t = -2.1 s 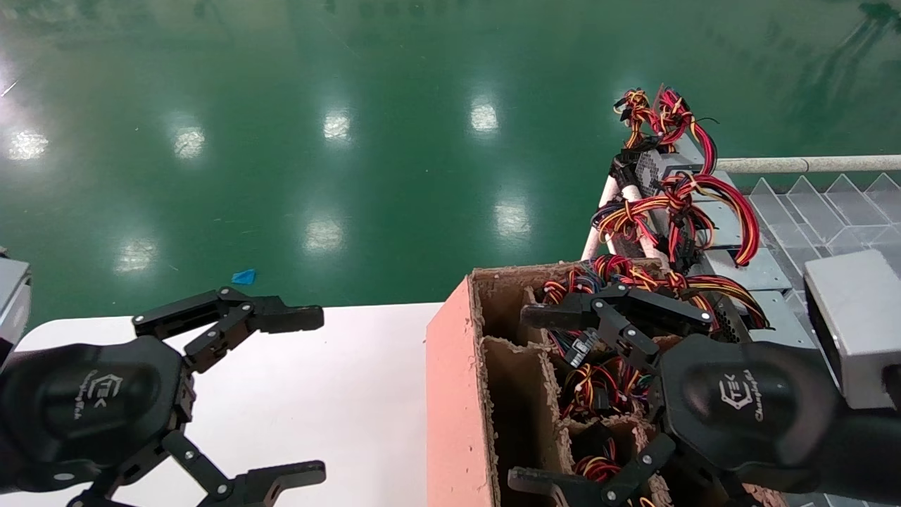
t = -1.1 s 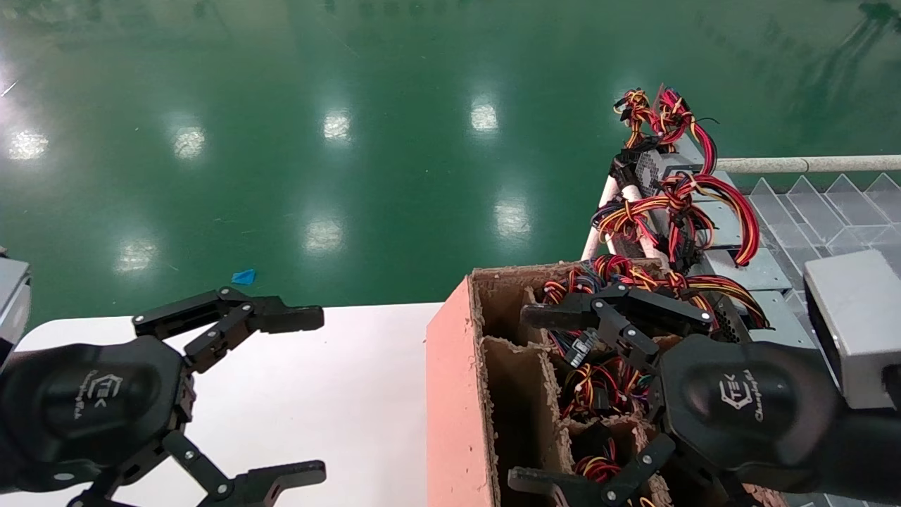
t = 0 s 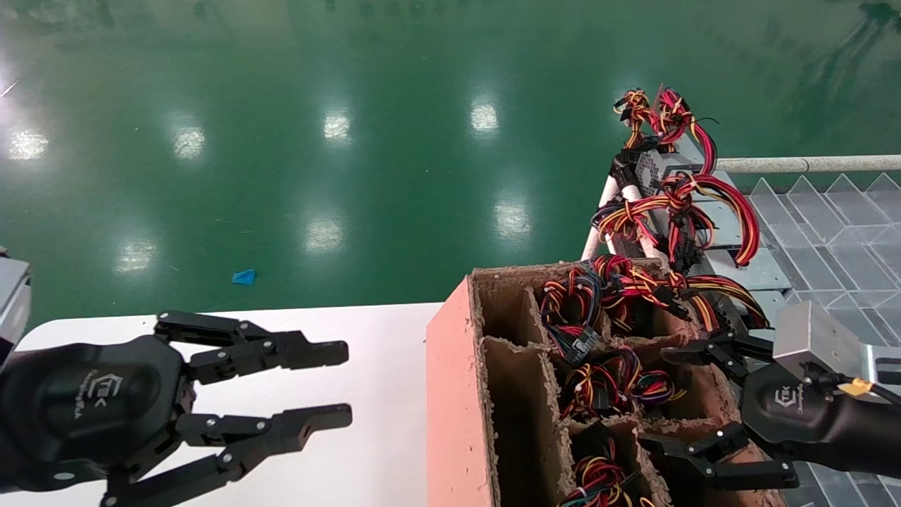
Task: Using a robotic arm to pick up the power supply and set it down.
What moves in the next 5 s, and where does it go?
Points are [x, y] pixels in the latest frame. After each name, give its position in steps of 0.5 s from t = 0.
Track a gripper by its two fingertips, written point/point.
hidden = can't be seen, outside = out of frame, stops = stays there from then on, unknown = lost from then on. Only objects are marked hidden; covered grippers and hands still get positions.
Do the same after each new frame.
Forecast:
grey power supply with cable bundle: [656, 403] [656, 403] [656, 403] [657, 396] [668, 362] [697, 310] [726, 298] [734, 328] [726, 384] [770, 401] [858, 454]
robot's left gripper: [343, 430]/[341, 351] [349, 399]/[348, 376] [349, 391]/[349, 384] stops
robot's right gripper: [650, 436]/[666, 366] [656, 435]/[670, 380] [663, 421]/[670, 394] [670, 390]/[673, 381] [705, 325]/[707, 318] [797, 202]/[801, 193] outside outside outside outside outside

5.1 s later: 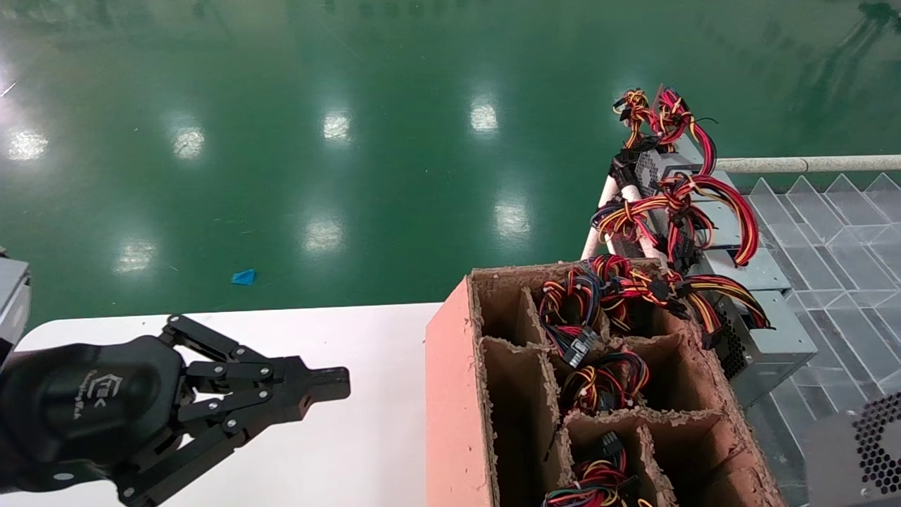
grey power supply with cable bundle: [876, 465] [864, 448] [853, 431] [836, 432] [808, 399] [795, 396] [789, 399] [788, 403] stops
robot's right gripper: outside outside outside outside outside [873, 322]/[877, 316] [856, 316]/[860, 310] [861, 302]/[869, 289] [863, 266]/[888, 223] [771, 299]/[797, 215] [674, 350]/[689, 247]

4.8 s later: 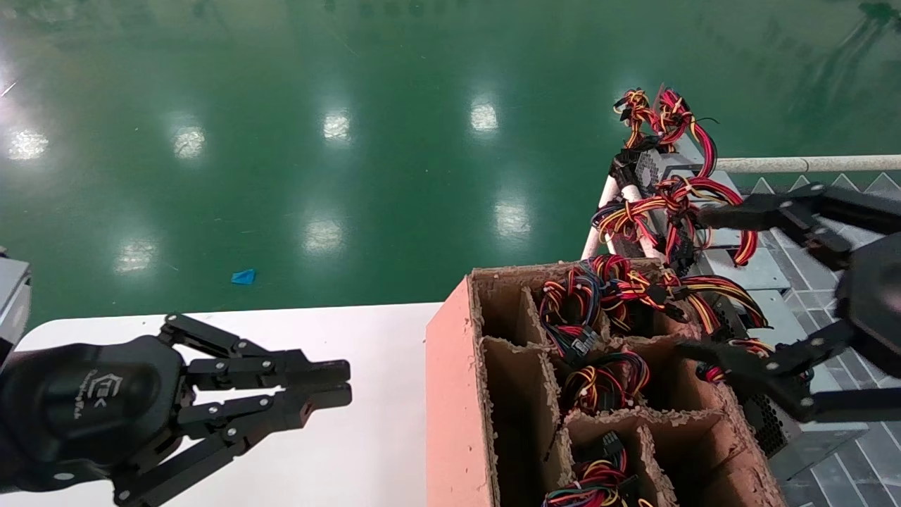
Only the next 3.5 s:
robot's left gripper: [349, 393]/[349, 382] [347, 411]/[346, 366] [336, 448]/[335, 339] [323, 469]/[324, 325] stops
robot's right gripper: [711, 330]/[730, 232] [626, 382]/[635, 272] [563, 436]/[568, 315] [535, 467]/[540, 340] stops

